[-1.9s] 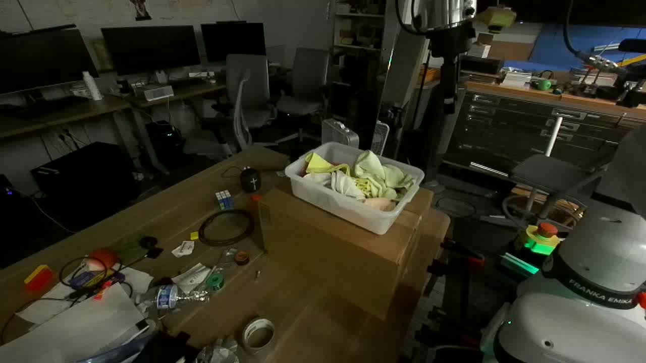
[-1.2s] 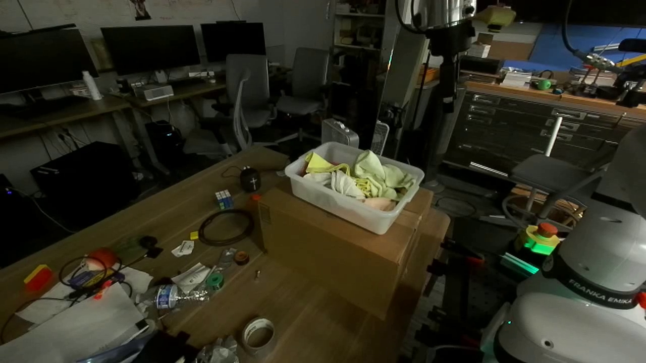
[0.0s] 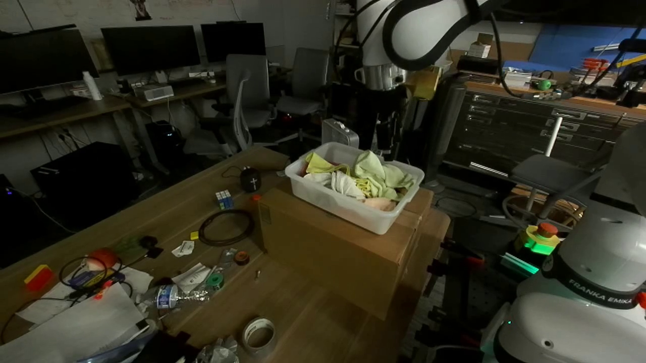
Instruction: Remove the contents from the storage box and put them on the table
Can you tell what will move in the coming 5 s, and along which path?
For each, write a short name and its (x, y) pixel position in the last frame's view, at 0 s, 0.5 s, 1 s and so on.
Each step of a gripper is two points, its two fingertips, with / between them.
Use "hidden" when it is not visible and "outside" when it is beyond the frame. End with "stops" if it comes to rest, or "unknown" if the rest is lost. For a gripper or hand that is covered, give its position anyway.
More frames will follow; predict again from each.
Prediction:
pale green towel: (382, 176) (382, 176) (382, 176) (382, 176) (382, 176) (382, 176) (382, 177) (383, 175) (382, 167) (374, 137) (352, 104)
gripper: (396, 141)/(389, 159) (386, 151)/(381, 169) (378, 145)/(375, 161) (372, 147)/(372, 162) (363, 147)/(362, 162) (366, 149)/(365, 165) (369, 160)/(368, 174) (372, 165)/(372, 170) (375, 153)/(374, 153) (376, 113)/(376, 114) (362, 69)/(361, 70)

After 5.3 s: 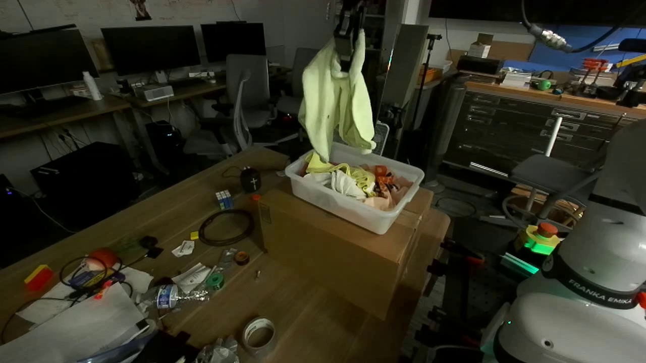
pale green towel: (335, 102) (316, 134) (305, 168) (297, 306) (294, 314) stops
gripper: (346, 68)/(346, 69) (318, 98)/(318, 99) (312, 107)/(308, 114) (321, 100)/(311, 123) (345, 110)/(334, 133) (348, 132)/(338, 152) (341, 147)/(335, 166) (345, 151)/(341, 169) (345, 156)/(341, 174) (344, 157)/(342, 174) (342, 164)/(340, 180)

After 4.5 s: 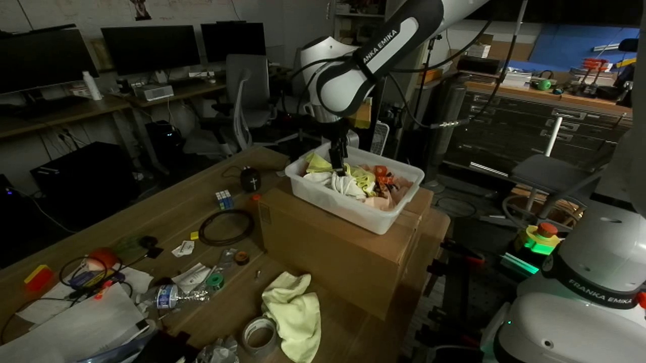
yellow cloth: (340, 172) (341, 174) (341, 175) (342, 173) (346, 162) (357, 128) (363, 96) (363, 69) (353, 54) (332, 57) (328, 51)
white towel: (338, 186) (338, 188) (338, 189) (339, 186) (339, 177) (340, 148) (339, 121) (337, 98) (329, 91) (305, 98) (282, 87)
peach printed shirt: (378, 192) (378, 192) (378, 192) (378, 192) (376, 190) (369, 183) (365, 174) (363, 164) (356, 166) (336, 190) (317, 208)
gripper: (344, 157)/(342, 174) (341, 165)/(339, 180) (341, 173)/(340, 186) (342, 179)/(342, 183) (345, 165)/(344, 166) (353, 126)/(351, 127) (364, 84)/(361, 86) (363, 48)/(360, 49) (347, 33)/(345, 34) (317, 26)/(316, 25) outside

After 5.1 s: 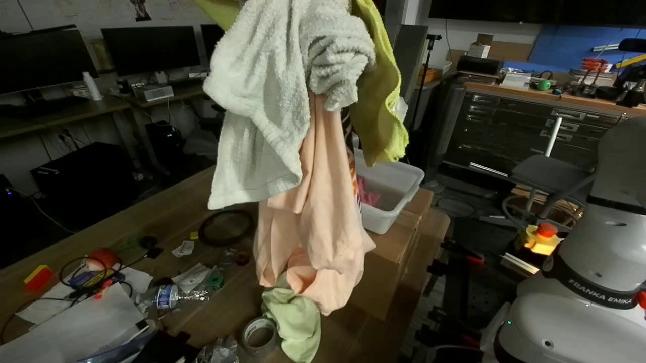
yellow cloth: (328, 50) (325, 202) (321, 334) stops
white towel: (279, 86) hidden hidden (327, 362) stops
peach printed shirt: (314, 211) (281, 289) (252, 357) stops
gripper: outside (281, 50)/(280, 49) (293, 50)/(289, 53) (317, 48)/(310, 61) (327, 83)/(318, 98) (331, 122)/(322, 140) (338, 140)/(329, 159) (338, 148)/(332, 166) (333, 152)/(330, 170) (333, 156)/(330, 173) (335, 167)/(331, 183)

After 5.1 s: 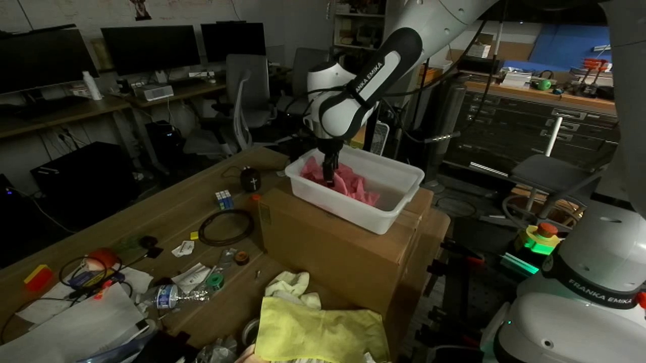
pink cloth: (337, 181) (337, 181) (337, 181) (333, 152) (329, 123) (332, 128) (319, 148) (278, 157) (273, 249) (276, 309) (276, 309)
gripper: (335, 168)/(331, 185) (331, 179)/(330, 194) (330, 177)/(329, 181) (331, 137)/(330, 138) (335, 85)/(334, 86) (337, 62)/(337, 63) (333, 94)/(333, 95) (287, 98)/(287, 99) (273, 89)/(268, 100) (327, 76)/(323, 104) (389, 81)/(387, 105)

